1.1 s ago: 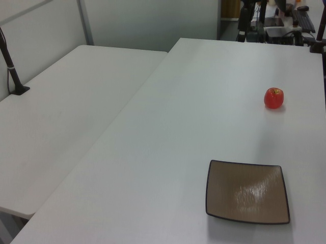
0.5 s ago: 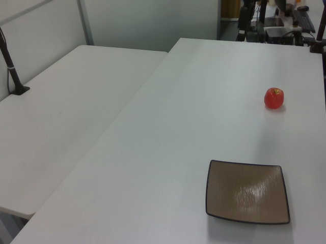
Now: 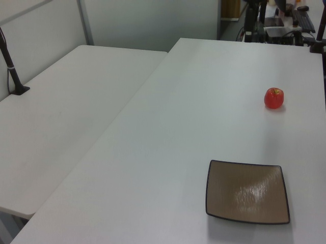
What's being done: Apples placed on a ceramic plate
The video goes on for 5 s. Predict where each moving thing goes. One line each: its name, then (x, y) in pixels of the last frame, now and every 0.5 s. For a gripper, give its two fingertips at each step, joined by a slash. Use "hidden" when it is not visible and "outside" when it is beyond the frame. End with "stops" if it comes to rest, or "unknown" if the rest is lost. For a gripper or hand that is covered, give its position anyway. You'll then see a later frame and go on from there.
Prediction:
red apple: (274, 98) (274, 98) (274, 98) (274, 98) (274, 98) (274, 98) (274, 98) (273, 90) (270, 62) (266, 51) (260, 87)
gripper: (251, 33)/(249, 43) (262, 37)/(262, 45) (268, 61)/(268, 72) (272, 77)/(273, 89) (275, 89)/(278, 102) (276, 91)/(279, 103) (276, 92)/(279, 102) (275, 88)/(278, 98) (273, 55)/(274, 63) (265, 42)/(269, 49) (266, 77)/(274, 87)

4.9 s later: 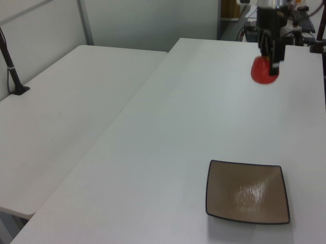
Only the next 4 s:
red apple: (265, 70) (246, 134) (243, 183) (244, 190) stops
gripper: (265, 66)/(273, 74) (249, 128)/(256, 141) (245, 174)/(252, 192) (245, 182)/(252, 200) (244, 179)/(253, 202) (244, 171)/(251, 194) (258, 89)/(258, 108) (260, 37)/(249, 47) (251, 32)/(245, 39)

